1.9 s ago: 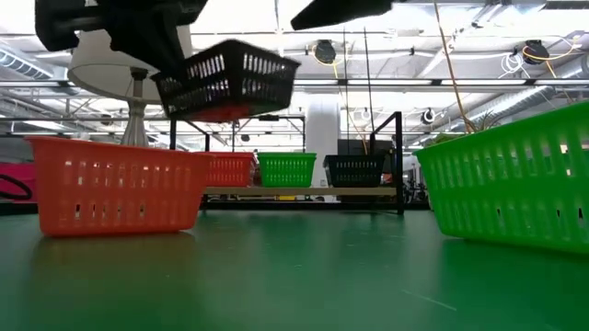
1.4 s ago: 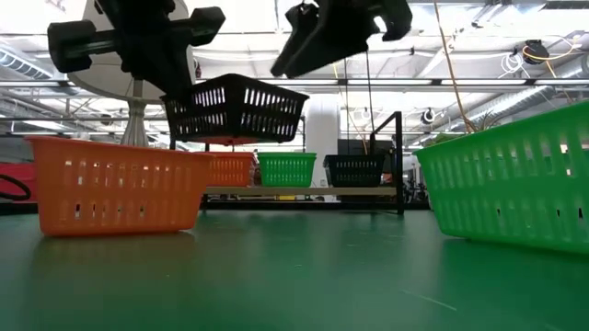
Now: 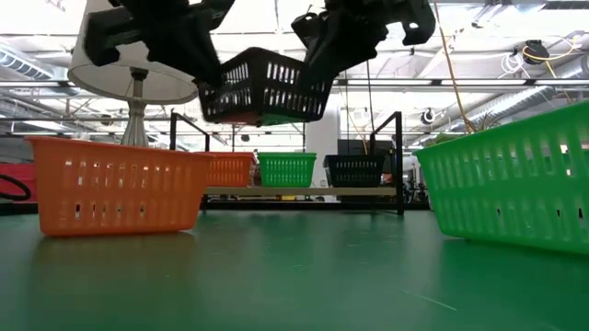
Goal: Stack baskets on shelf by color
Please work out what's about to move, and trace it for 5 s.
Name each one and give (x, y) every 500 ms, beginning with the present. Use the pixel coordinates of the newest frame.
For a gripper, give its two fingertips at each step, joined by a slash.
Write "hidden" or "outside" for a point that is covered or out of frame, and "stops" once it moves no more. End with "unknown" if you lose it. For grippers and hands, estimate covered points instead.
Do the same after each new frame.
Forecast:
black plastic basket: (264, 87) (305, 68) (340, 47) (350, 75) (349, 110) (351, 131) (353, 138) (353, 140) stops
robot's left gripper: (227, 81)/(225, 83) (229, 69)/(227, 79) (222, 98)/(223, 103) (228, 100)/(228, 104) stops
robot's right gripper: (295, 84)/(294, 84) (324, 55)/(323, 55) (349, 37)/(348, 37) (354, 65)/(354, 65) (353, 104)/(353, 104) (355, 124)/(354, 124) (357, 132)/(356, 132) (358, 133)/(357, 133) (357, 141)/(357, 141) stops

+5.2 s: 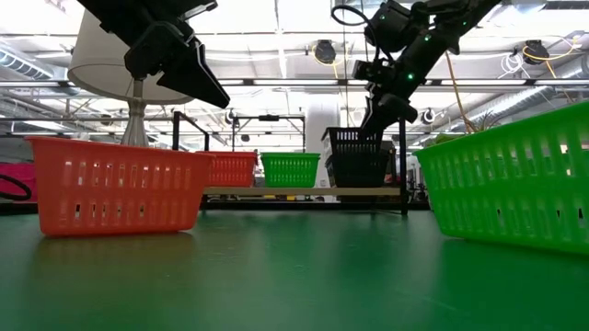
black plastic basket: (352, 144) (354, 147) (354, 154) (354, 161) (354, 168) stops
robot's left gripper: (230, 101)/(228, 105) (230, 101)/(229, 105) (230, 101)/(229, 105) (230, 101)/(229, 105) (230, 101)/(229, 105) (230, 101)/(229, 105) (231, 102)/(231, 105) (231, 102)/(231, 106) (231, 102)/(232, 105) (258, 75)/(258, 72) (388, 32)/(396, 21)
robot's right gripper: (357, 139)/(357, 138) (361, 142)/(360, 141) (361, 142)/(360, 140) (352, 137)/(351, 132) (354, 135)/(353, 129) (355, 136)/(355, 133) (364, 148)/(364, 148) (364, 161)/(364, 161) (368, 159)/(368, 159) (363, 119)/(363, 119) (393, 55)/(393, 55)

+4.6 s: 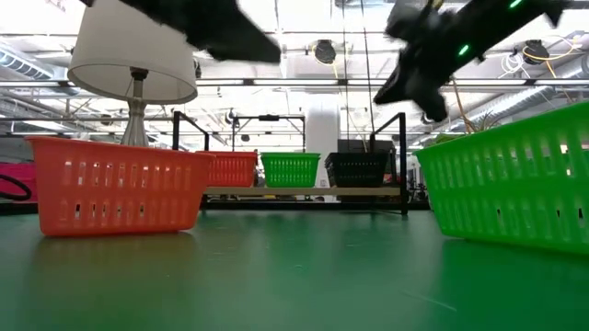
green plastic basket: (519, 178) (519, 178) (519, 178) (519, 179) (515, 176) (513, 94) (378, 17) (325, 41) (296, 79) (288, 104) (296, 123)
robot's left gripper: (280, 60)/(280, 54) (433, 31)/(450, 18) outside outside outside (499, 111)/(502, 111) (356, 28)/(356, 28) (296, 58)/(296, 58) (275, 87)/(276, 87) (269, 110)/(269, 110) (277, 131)/(277, 131)
robot's right gripper: (372, 102)/(372, 102) (400, 44)/(400, 44) (418, 40)/(418, 40) (433, 42)/(433, 42) (431, 44)/(431, 44) (431, 45)/(431, 45) (436, 52)/(436, 52) (445, 61)/(445, 61) stops

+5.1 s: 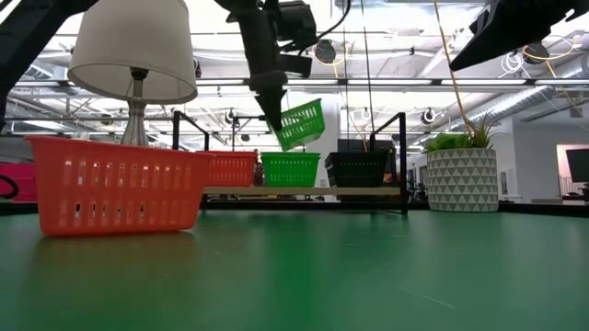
green plastic basket: (297, 125) (290, 130) (289, 139) (288, 149) (288, 156) (288, 161) (288, 165) stops
robot's left gripper: (277, 131)/(277, 131) (269, 132)/(269, 133) (269, 137)/(269, 137) (269, 136)/(269, 137) (276, 136)/(276, 137) (287, 129)/(287, 130) (268, 165)/(267, 169) (267, 123)/(268, 126) (232, 86)/(233, 88) (213, 92)/(214, 94) (215, 92)/(215, 93)
robot's right gripper: (449, 64)/(449, 64) (449, 65)/(449, 65) (449, 64)/(449, 64) (449, 64)/(449, 64) (450, 66)/(450, 66) (454, 70)/(454, 70) (462, 72)/(462, 72) (397, 87)/(397, 87) (295, 75)/(295, 75) (280, 136)/(280, 136) (296, 155)/(296, 155)

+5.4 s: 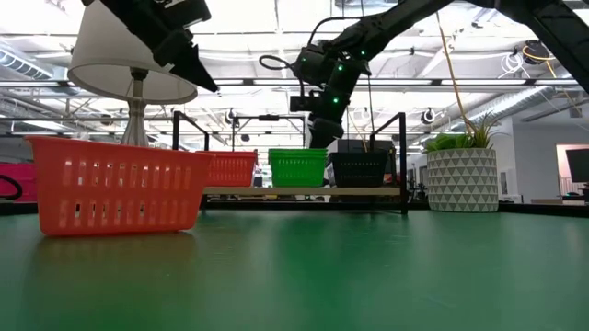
red plastic basket: (120, 187) (120, 187) (120, 187) (120, 187) (120, 187) (120, 187) (120, 187) (120, 187) (123, 186) (127, 184) (132, 183)
robot's left gripper: (217, 90)/(217, 91) (217, 89)/(218, 91) (219, 87)/(219, 88) (220, 84)/(220, 85) (220, 84)/(220, 85) (226, 77)/(227, 77) (232, 82)/(231, 82) (243, 92)/(240, 90) (186, 107)/(172, 92) (109, 154)/(84, 140) (99, 180)/(89, 180)
robot's right gripper: (307, 160)/(307, 160) (304, 145)/(304, 145) (321, 141)/(321, 141) (325, 156)/(325, 156) (322, 154)/(322, 154) (299, 116)/(299, 116) (319, 84)/(319, 84) (359, 69)/(359, 69) (376, 82)/(376, 82) (360, 52)/(360, 52) (316, 55)/(316, 55)

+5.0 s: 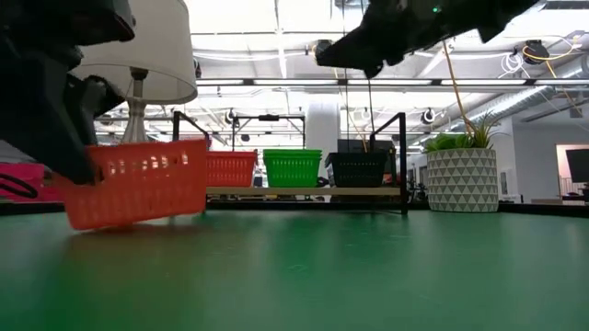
red plastic basket: (132, 183) (168, 157) (205, 131) (233, 113) (230, 127) (227, 142) (225, 152) (224, 162) stops
robot's left gripper: (99, 180)/(89, 180) (165, 138)/(164, 138) (210, 100)/(209, 100) (215, 114)/(215, 115) (210, 129)/(210, 129) (212, 141)/(212, 141) (209, 142)/(209, 143) (210, 139)/(208, 142) (223, 121)/(222, 125) (228, 86)/(228, 86) (225, 98)/(225, 98)
robot's right gripper: (316, 55)/(316, 55) (249, 55)/(250, 57) (240, 39)/(248, 43) (322, 51)/(326, 48) (350, 35)/(354, 34) (351, 32)/(355, 31) (351, 32)/(355, 31) (351, 32)/(355, 31) (351, 32)/(355, 31) (351, 30)/(351, 30) (361, 58)/(361, 58)

